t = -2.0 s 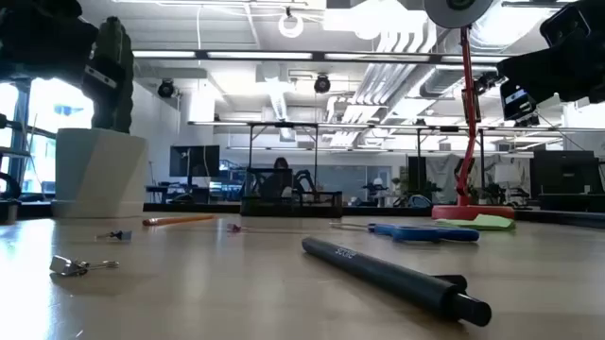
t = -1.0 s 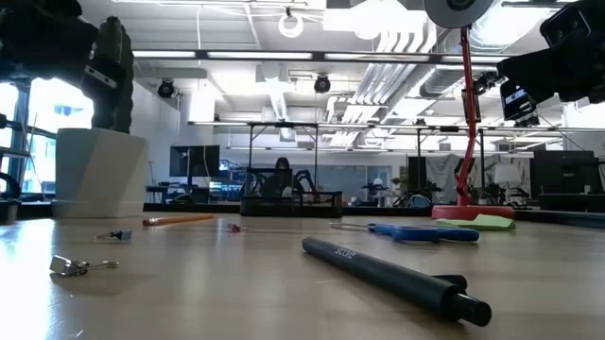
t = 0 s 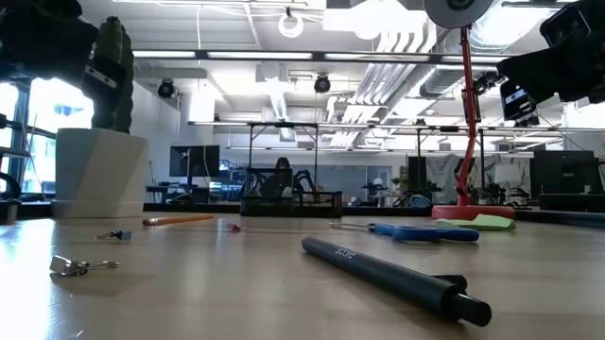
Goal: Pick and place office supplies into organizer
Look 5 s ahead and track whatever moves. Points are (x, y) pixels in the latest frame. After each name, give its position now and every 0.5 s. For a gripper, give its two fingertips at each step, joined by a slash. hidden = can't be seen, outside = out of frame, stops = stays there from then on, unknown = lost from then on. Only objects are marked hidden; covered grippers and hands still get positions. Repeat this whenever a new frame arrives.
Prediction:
robot's left gripper: (88, 25)/(88, 24) (121, 38)/(121, 38) (144, 58)/(144, 58) (130, 26)/(130, 25) (129, 36)/(129, 36) (142, 46)/(142, 46) (155, 48)/(155, 48) (175, 99)/(175, 99) (223, 138)/(223, 138) (247, 189)/(244, 188) (239, 197)/(242, 195)
robot's right gripper: (499, 69)/(499, 69) (499, 69)/(499, 69) (499, 70)/(498, 70) (485, 77)/(485, 77) (474, 80)/(474, 80) (465, 98)/(464, 101) (413, 86)/(410, 92) (338, 115)/(336, 118) (331, 161)/(330, 162) (348, 180)/(346, 180) (347, 180)/(347, 179)

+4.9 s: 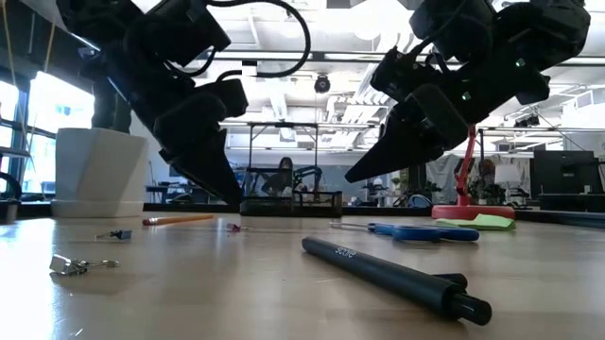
pink binder clip: (235, 229) (235, 229) (235, 229) (235, 229) (235, 229) (236, 229) (237, 229) (237, 229) (242, 224) (261, 198) (285, 163)
robot's left gripper: (242, 194)/(245, 193) (240, 199)/(243, 196) (244, 219)/(248, 218) (238, 225)/(241, 225) (237, 225)/(237, 228) (235, 227)/(235, 229) (232, 230)/(231, 232) (232, 230)/(232, 231) (241, 218)/(240, 219) (269, 186)/(268, 186) (299, 142)/(301, 143)
robot's right gripper: (348, 180)/(347, 180) (347, 180)/(347, 178) (348, 182)/(348, 180) (349, 183)/(350, 182) (349, 182)/(350, 180) (349, 182)/(350, 180) (349, 183)/(350, 181) (350, 184)/(351, 182) (349, 177)/(350, 176) (359, 126)/(359, 128) (387, 124)/(385, 127)

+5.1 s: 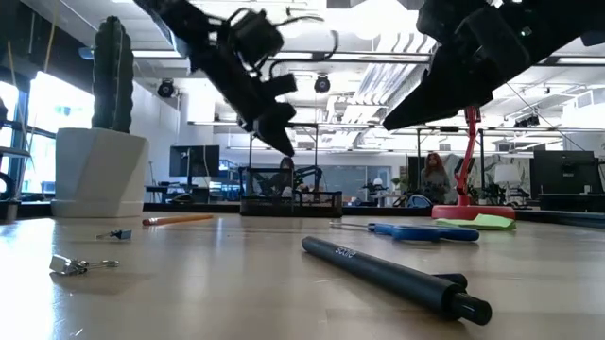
pink binder clip: (291, 154) (277, 165) (277, 170) (277, 172) hidden hidden hidden hidden hidden hidden hidden
robot's left gripper: (290, 144)/(292, 145) (271, 158)/(274, 159) (274, 163)/(278, 164) (271, 163)/(279, 166) (287, 136)/(294, 135) (295, 80)/(294, 72) (267, 90)/(259, 81) (285, 64)/(270, 49) (304, 62)/(295, 51) stops
robot's right gripper: (386, 125)/(384, 126) (375, 128)/(377, 129) (374, 127)/(376, 128) (374, 127)/(376, 128) (385, 141)/(386, 142) (464, 193)/(459, 197) (586, 215)/(585, 218) outside outside outside outside

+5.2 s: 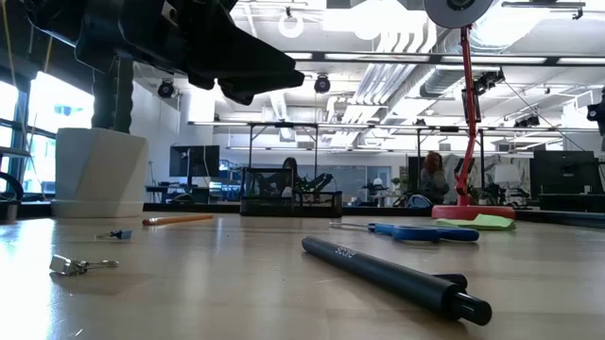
robot's left gripper: (303, 65)/(295, 54) (303, 65)/(294, 54) (303, 66)/(294, 55) (303, 66)/(294, 55) (303, 65)/(294, 55) (303, 65)/(295, 55) (303, 66)/(295, 57) (300, 71)/(293, 62) (265, 68)/(259, 58) (273, 59)/(278, 52) (274, 23)/(278, 13)
robot's right gripper: outside outside outside outside outside outside outside (436, 175)/(442, 176) (333, 130)/(336, 132) (315, 103)/(317, 106) (276, 122)/(279, 123)

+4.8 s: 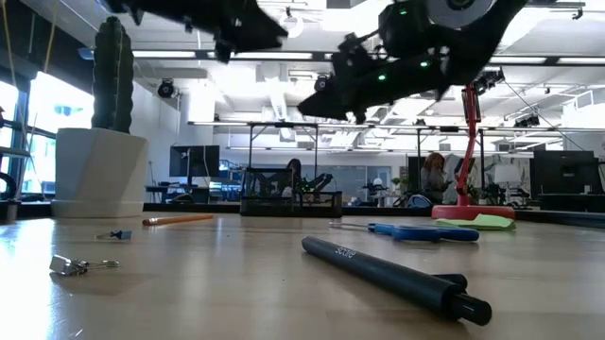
robot's left gripper: (280, 32)/(285, 23) (245, 26)/(246, 19) (236, 21)/(237, 12) (236, 21)/(237, 12) (234, 25)/(236, 17) (232, 28)/(232, 18) (237, 27)/(235, 15) (244, 47)/(243, 37) (209, 56)/(200, 41) (197, 79)/(192, 65) (181, 136)/(191, 136)
robot's right gripper: (295, 110)/(298, 112) (265, 134)/(270, 134) (268, 155)/(272, 155) (270, 161)/(276, 162) (273, 171)/(282, 171) (297, 174)/(302, 171) (358, 155)/(361, 158) (369, 157)/(371, 161) (383, 144)/(382, 150) (409, 147)/(406, 154) (422, 134)/(418, 142)

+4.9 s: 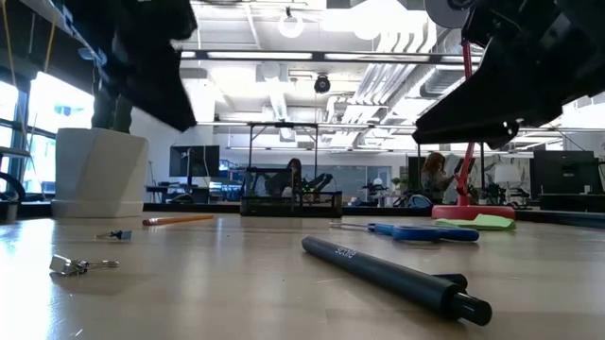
orange pencil: (178, 219) (178, 219) (178, 219) (178, 219) (178, 219) (178, 219) (179, 219) (179, 219) (180, 219) (195, 220) (210, 221)
robot's left gripper: (187, 124)/(195, 121) (192, 141)/(202, 143) (194, 154)/(203, 158) (186, 182)/(196, 186) (184, 191)/(195, 192) (172, 205)/(184, 208) (173, 213)/(184, 217) (176, 216)/(189, 218) (172, 222)/(184, 225) (175, 222)/(185, 225) (181, 222)/(182, 222)
robot's right gripper: (417, 130)/(414, 139) (416, 145)/(415, 150) (421, 164)/(419, 165) (436, 160)/(434, 162) (436, 161)/(434, 164) (435, 163)/(433, 165) (437, 165)/(435, 168) (437, 165)/(435, 168) (442, 164)/(440, 167) stops

